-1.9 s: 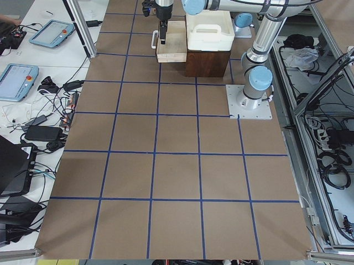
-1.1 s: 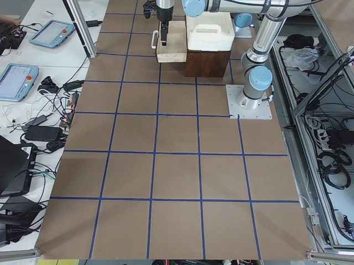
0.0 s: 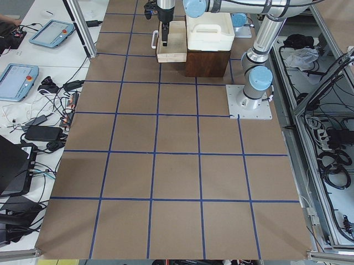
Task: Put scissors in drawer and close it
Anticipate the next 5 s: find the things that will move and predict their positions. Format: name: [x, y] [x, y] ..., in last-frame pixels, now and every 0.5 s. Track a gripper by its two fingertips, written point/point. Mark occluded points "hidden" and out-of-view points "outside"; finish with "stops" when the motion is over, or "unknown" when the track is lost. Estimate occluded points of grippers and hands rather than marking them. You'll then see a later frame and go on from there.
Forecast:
robot's right gripper: outside outside outside [162, 2]/[151, 1] [161, 5]/[151, 5] [163, 8]/[153, 7] [162, 7]/[153, 6] [161, 6]/[153, 6] [160, 7]/[154, 6] [159, 7]/[155, 7] [158, 2]/[154, 1]

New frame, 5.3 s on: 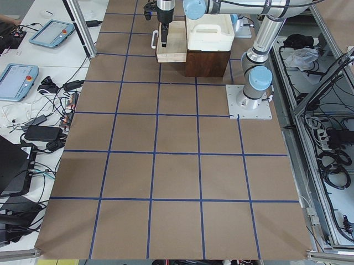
orange-handled scissors: hidden hidden hidden hidden hidden [170, 32] [170, 36] [170, 39] [171, 42] stops
robot's right gripper: outside outside outside [168, 3]/[163, 3] [172, 20]/[167, 20] [172, 31]/[167, 31] [171, 36]/[166, 35] [171, 37]/[167, 37] [172, 38]/[167, 38] [173, 39]/[168, 39] [176, 36]/[163, 35]

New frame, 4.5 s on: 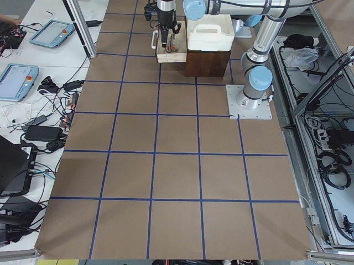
robot's left gripper: [164, 48]/[165, 37] [164, 48]/[165, 37] [163, 48]/[164, 37] [162, 50]/[163, 39] [152, 50]/[154, 39] [147, 47]/[148, 36] [144, 46]/[144, 37] [144, 49]/[142, 40] [147, 52]/[145, 43] [150, 53]/[149, 44] [153, 52]/[152, 43]
robot's right gripper: [173, 39]/[168, 39] [176, 35]/[163, 35] [168, 13]/[155, 9] outside outside outside outside stops

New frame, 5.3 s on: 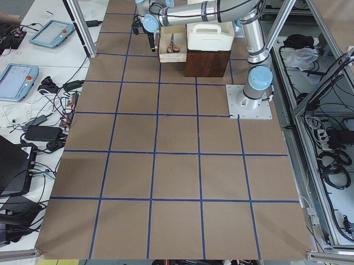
orange-handled scissors: [173, 45] [175, 45] [177, 45] [178, 45] [179, 45] [180, 45] [182, 45] hidden hidden hidden hidden
wooden drawer with white handle: [174, 41] [176, 41] [178, 41] [179, 41] [180, 41] [181, 41] [183, 41] [186, 41] [189, 41] [191, 41] [193, 41]
robot's left gripper: [154, 51]/[153, 43] [156, 51]/[155, 42] [159, 50]/[157, 42] [161, 50]/[159, 42] [161, 50]/[159, 42] [162, 51]/[160, 43] [164, 51]/[161, 43] [167, 51]/[164, 44] [170, 52]/[167, 45] [173, 54]/[171, 46] [175, 53]/[172, 46]

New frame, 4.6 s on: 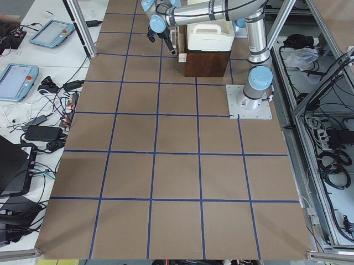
wooden drawer with white handle: [192, 41] [194, 41] [196, 41] [197, 41] stops
robot's left gripper: [174, 54]/[171, 46] [176, 53]/[173, 46] [179, 52]/[175, 46] [181, 52]/[178, 46] [183, 52]/[179, 46] [184, 51]/[180, 45] [185, 51]/[181, 45] [180, 50]/[176, 44] [165, 42]/[163, 33] [152, 38]/[152, 27] [148, 42]/[148, 31]

